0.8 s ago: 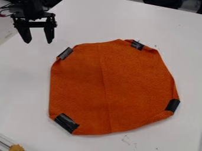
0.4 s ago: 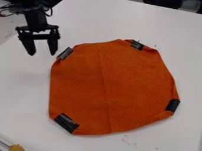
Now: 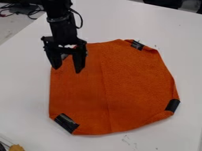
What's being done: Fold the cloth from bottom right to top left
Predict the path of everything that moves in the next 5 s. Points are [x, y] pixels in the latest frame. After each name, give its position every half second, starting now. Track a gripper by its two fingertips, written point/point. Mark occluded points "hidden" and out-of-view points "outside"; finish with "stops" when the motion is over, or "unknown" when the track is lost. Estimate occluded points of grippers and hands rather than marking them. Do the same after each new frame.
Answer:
orange cloth with black tape: [111, 87] [111, 87] [111, 87] [113, 87] [116, 88] [112, 88] [103, 77] [96, 65] [96, 57] [96, 59] [96, 59]
black robot gripper: [56, 69]/[78, 73] [88, 88]/[110, 98] [119, 107]/[142, 122] [137, 115]/[154, 129] [145, 116]/[153, 123] [138, 112]/[143, 115] [118, 71]/[123, 73] [92, 40]/[96, 41] [79, 36]/[82, 37] [76, 44]/[86, 43] [79, 37]/[93, 38]

